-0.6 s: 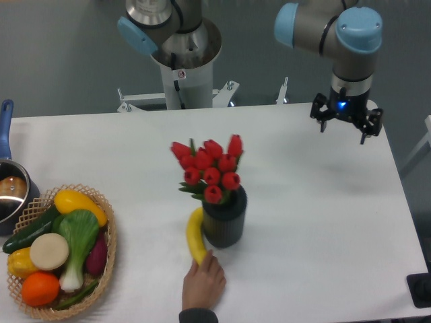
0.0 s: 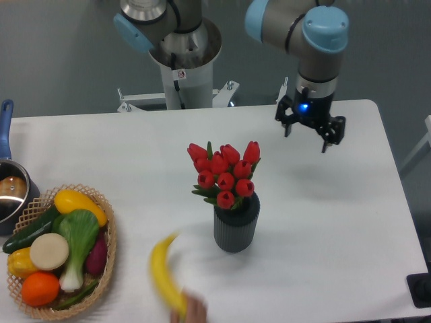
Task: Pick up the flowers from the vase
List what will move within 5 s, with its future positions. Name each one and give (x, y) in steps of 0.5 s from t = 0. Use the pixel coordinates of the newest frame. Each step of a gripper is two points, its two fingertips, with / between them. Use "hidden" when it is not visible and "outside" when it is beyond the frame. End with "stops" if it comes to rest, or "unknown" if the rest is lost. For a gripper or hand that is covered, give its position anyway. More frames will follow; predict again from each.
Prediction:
red tulip bouquet: (226, 180) (226, 180) (226, 180) (226, 180) (225, 182) (226, 180) (236, 172) (263, 160) (286, 147) (307, 133) (354, 114)
gripper: (323, 148)/(289, 133) (294, 152)/(260, 137) (274, 162)/(238, 145) (259, 177)/(223, 155) (252, 203)/(218, 178) (229, 196)/(229, 196) (236, 182)/(236, 182) (252, 177)/(252, 177) (268, 165)/(268, 165) (279, 152)/(279, 152) (344, 128)/(344, 128)

